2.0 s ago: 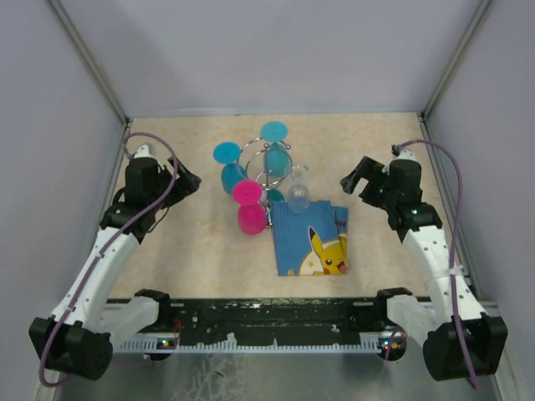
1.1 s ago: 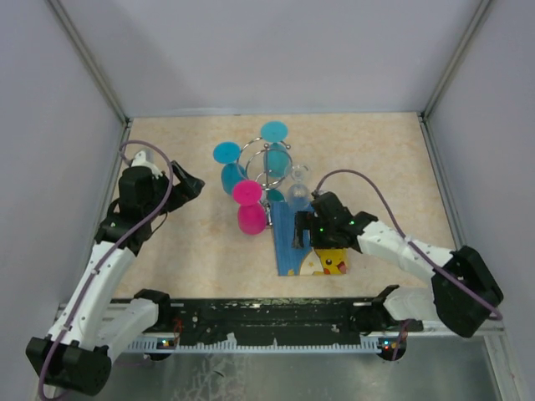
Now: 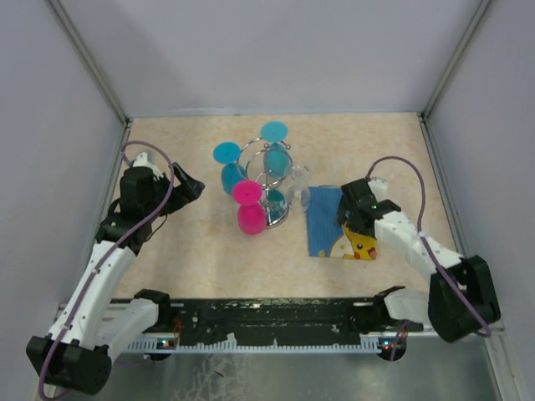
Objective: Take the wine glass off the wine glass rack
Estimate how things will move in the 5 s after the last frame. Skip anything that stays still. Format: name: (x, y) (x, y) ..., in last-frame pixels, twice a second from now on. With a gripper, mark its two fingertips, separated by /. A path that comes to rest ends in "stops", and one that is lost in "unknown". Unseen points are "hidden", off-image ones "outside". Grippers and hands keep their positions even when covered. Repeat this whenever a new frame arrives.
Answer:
blue Pikachu cloth: (342, 223) (343, 223) (353, 215) (379, 208) (380, 208) (388, 206) (400, 204) (405, 202) (417, 199) stops
robot's left gripper: (181, 197)/(203, 185) (185, 199)/(206, 186) (189, 199)/(209, 186) (190, 200)/(210, 187) (192, 198)/(211, 185) (191, 199)/(211, 186) (188, 200)/(209, 187) (187, 202)/(208, 189) stops
robot's right gripper: (343, 223)/(372, 232) (324, 231)/(353, 237) (343, 214)/(369, 226) (379, 202)/(403, 216) (340, 202)/(366, 212) (335, 211)/(360, 221) (377, 202)/(404, 214) (343, 194)/(368, 205) (356, 191)/(379, 204) (345, 162)/(367, 175) (313, 166)/(320, 172)

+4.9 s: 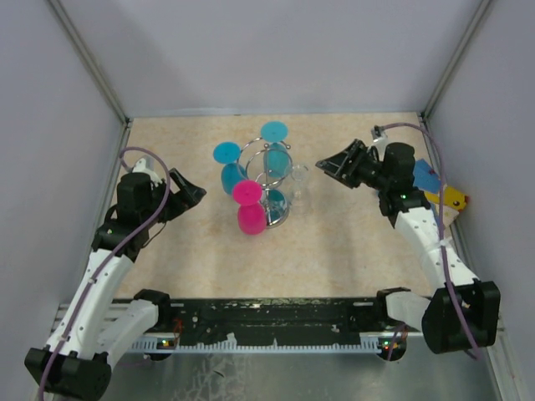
clear wine glass: (298, 190) (298, 190) (295, 188) (296, 188) (300, 191) (304, 192) (309, 189) (332, 188) (354, 187) (389, 163) (405, 151)
robot's right gripper: (317, 163)/(325, 169) (301, 172)/(306, 176) (300, 171)/(301, 171) (300, 172)/(301, 173) (299, 173)/(301, 175) (303, 174)/(304, 175) (314, 176)/(314, 176) (328, 181)/(329, 181) (353, 182)/(353, 182) (370, 154)/(371, 154) (374, 155)/(375, 155)

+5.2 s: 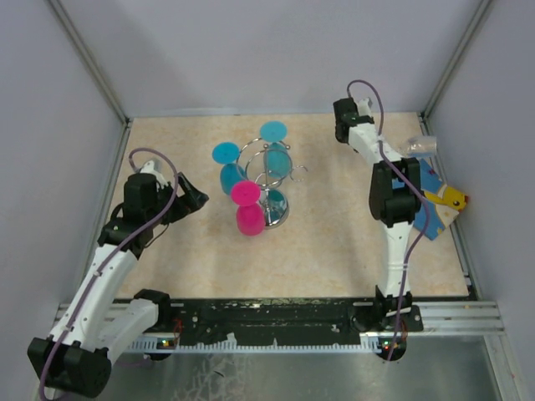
clear wine glass: (408, 148) (411, 142) (410, 145) (409, 144) (408, 144) (407, 144) (404, 143) (396, 143) (389, 142) (383, 141) (380, 140)
robot's right gripper: (378, 149)/(378, 149) (380, 152)/(380, 151) (380, 153)/(380, 152) (379, 153)/(380, 153) (379, 153)/(379, 153) (378, 154)/(378, 154) (375, 155)/(376, 155) (368, 160)/(371, 158) (363, 161)/(369, 159) (353, 160)/(363, 156) (331, 171)/(345, 168)

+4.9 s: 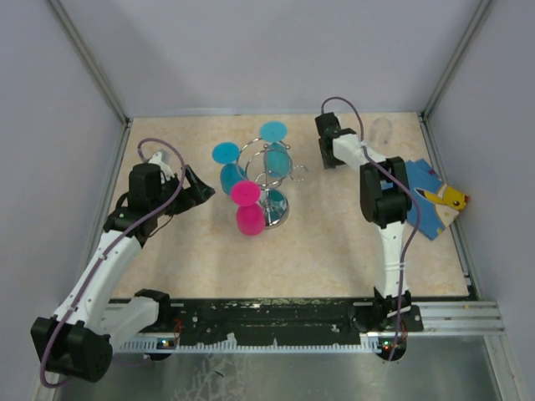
pink wine glass: (248, 209) (248, 209) (248, 209) (248, 209) (248, 209) (249, 207) (252, 205) (256, 204) (255, 218) (299, 239) (389, 230)
robot's right gripper: (334, 167)/(349, 164) (329, 185)/(342, 186) (322, 191)/(325, 191) (267, 202)/(278, 203) (253, 186)/(263, 188) (251, 192)/(257, 192) (253, 191)/(255, 191) (253, 195)/(254, 196) (250, 208)/(250, 208) (296, 237)/(297, 237) (358, 227)/(358, 227)

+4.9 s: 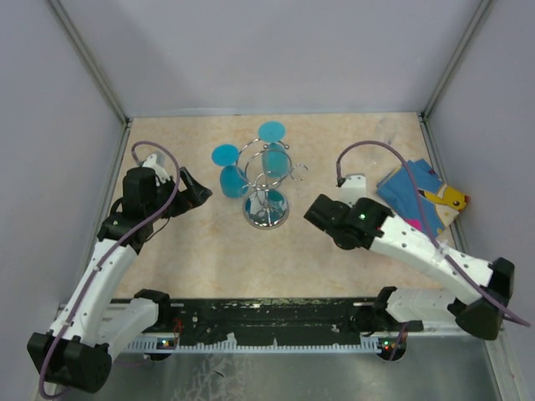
pink wine glass: (390, 230) (386, 234) (379, 244) (378, 248) (377, 250) (375, 251) (373, 252) (363, 254) (350, 252) stops
robot's right gripper: (355, 228)/(355, 228) (353, 233)/(353, 233) (350, 243)/(351, 243) (347, 251)/(347, 251) (345, 255)/(345, 254) (344, 257)/(344, 257) (343, 259)/(343, 259) (336, 263)/(338, 262) (324, 265)/(331, 262) (318, 269)/(328, 265) (302, 280)/(313, 273)

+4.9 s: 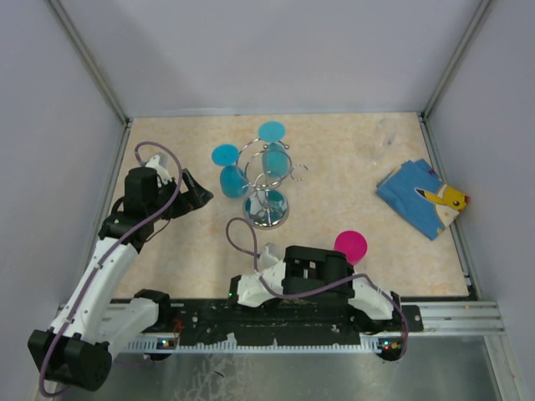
blue wine glass: (273, 150) (273, 150) (273, 150) (273, 150) (273, 150) (273, 150) (274, 149) (277, 148) (279, 142) (274, 133) (277, 127)
robot's right gripper: (310, 277)/(319, 270) (279, 298)/(293, 289) (246, 298)/(270, 283) (302, 159)/(328, 161) (290, 105)/(304, 111) (278, 118)/(289, 124) (272, 124)/(283, 129) (264, 128)/(275, 133) (265, 132)/(269, 134) (267, 133)/(267, 133) (276, 121)/(277, 121)

